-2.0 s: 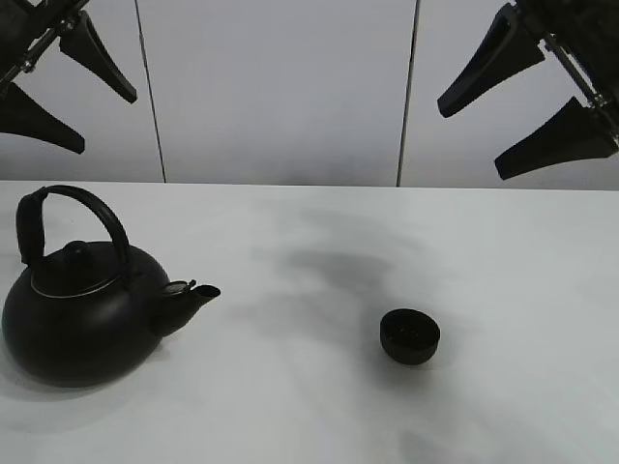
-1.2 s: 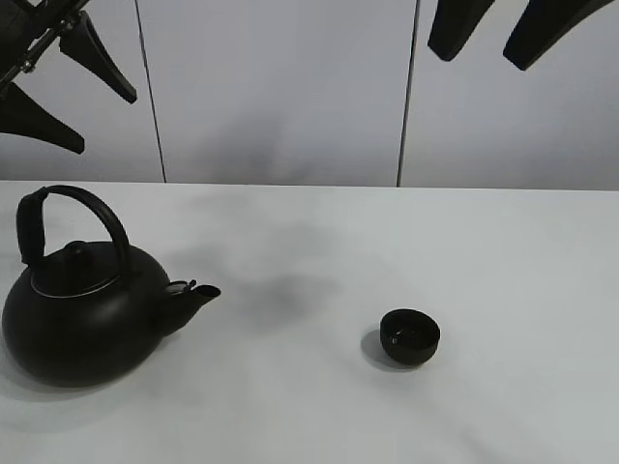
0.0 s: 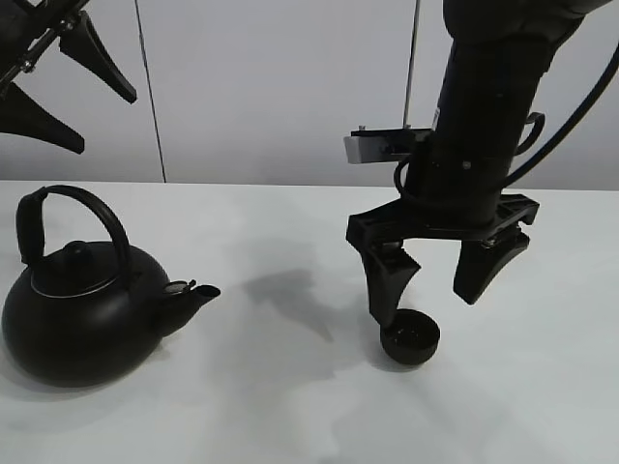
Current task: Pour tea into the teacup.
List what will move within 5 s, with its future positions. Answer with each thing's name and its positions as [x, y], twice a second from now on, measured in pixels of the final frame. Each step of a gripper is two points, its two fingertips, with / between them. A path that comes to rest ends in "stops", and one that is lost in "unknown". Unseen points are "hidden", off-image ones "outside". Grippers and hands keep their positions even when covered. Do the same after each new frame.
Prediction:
small black teacup: [409, 336] [409, 336] [409, 336] [392, 330] [354, 315] [316, 300] [284, 335] [269, 337] stops
right gripper: [382, 324]/[466, 302] [375, 331]/[459, 308] [381, 356]/[459, 332] [367, 355]/[438, 333] [328, 339]/[394, 321] [290, 323]/[351, 309] [256, 359]/[317, 346] [242, 362]/[303, 350] [239, 361]/[300, 349] [238, 369]/[305, 356] [234, 349]/[304, 336]

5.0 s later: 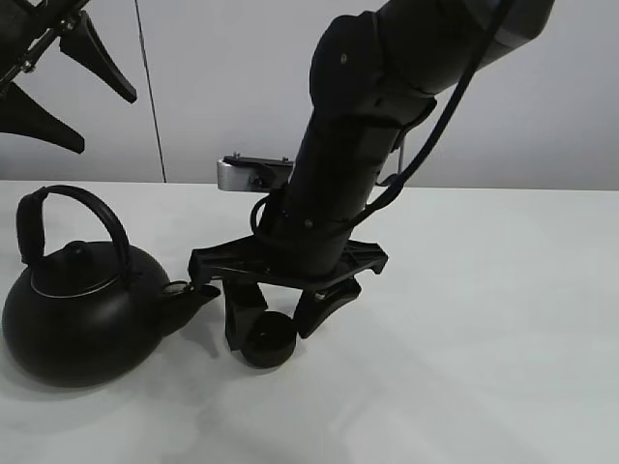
right gripper: [233, 349]/[303, 336] [245, 342]/[316, 325] [303, 260]/[367, 258] [430, 136]/[483, 144] [605, 65]/[617, 77] outside outside outside outside outside outside

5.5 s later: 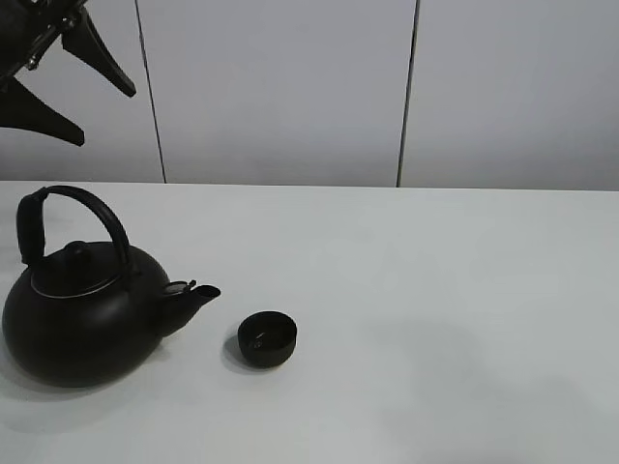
left gripper: [133, 93]/[82, 141] [124, 75]/[75, 118] [99, 6]/[45, 29] outside outside [1, 135]/[0, 169] [23, 180]/[0, 221] [45, 223]/[1, 270] [56, 231]/[13, 277] [60, 224]/[28, 268] [63, 216]/[39, 261]

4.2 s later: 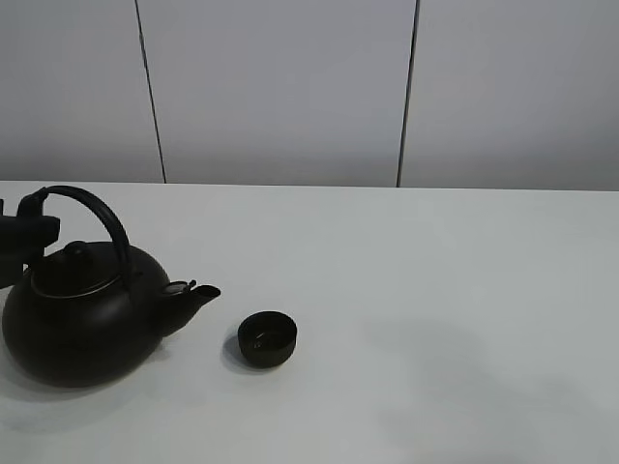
black teapot: [94, 300] [94, 300] [93, 299] [91, 294] [88, 259] [110, 252] [132, 245] [132, 246] [128, 247] [138, 243] [142, 246]
left gripper: [59, 229]/[21, 273] [61, 221]/[32, 265] [62, 216]/[37, 263] [59, 210]/[32, 259] [55, 170]/[27, 212] [74, 163]/[50, 199] [92, 155]/[73, 185] [97, 154]/[78, 188] [99, 154]/[80, 193] [109, 152]/[94, 190] [117, 156]/[101, 196]

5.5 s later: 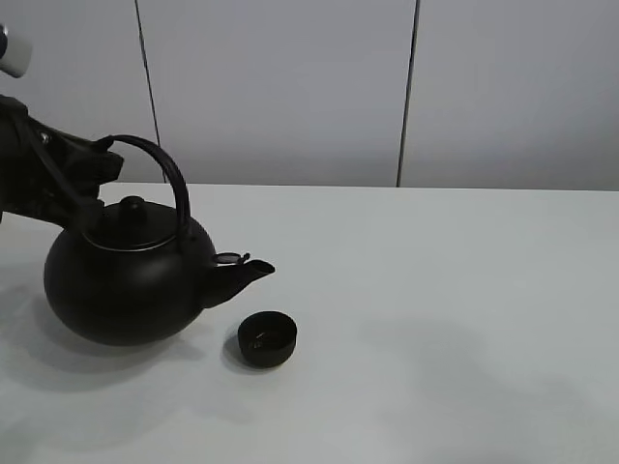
black teapot: [138, 260] [129, 270] [127, 271] [126, 269] [123, 266] [120, 267] [118, 267] [116, 267] [116, 267] [124, 264] [144, 257]
left gripper: [122, 168]/[100, 215] [113, 178]/[96, 223] [113, 179]/[94, 227] [113, 178]/[90, 229] [111, 176]/[87, 228] [112, 177]/[88, 234] [112, 178]/[87, 236] [112, 178]/[86, 238] [112, 178]/[86, 238] [113, 175]/[90, 227] [110, 171]/[97, 201]

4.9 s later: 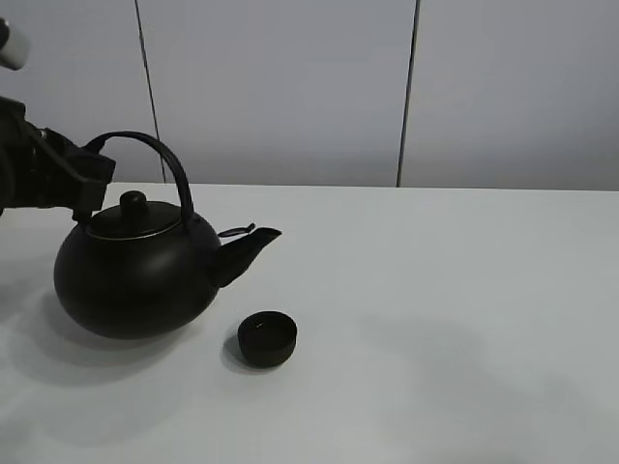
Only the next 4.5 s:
black teapot: [145, 255] [139, 264] [97, 293] [90, 292] [96, 301] [101, 302] stops
left gripper: [114, 168]/[102, 198] [97, 178]/[82, 208] [58, 201]/[39, 253] [49, 205]/[39, 252] [55, 217]/[49, 263] [65, 216]/[55, 264] [61, 229]/[48, 276] [42, 260]/[29, 308] outside outside

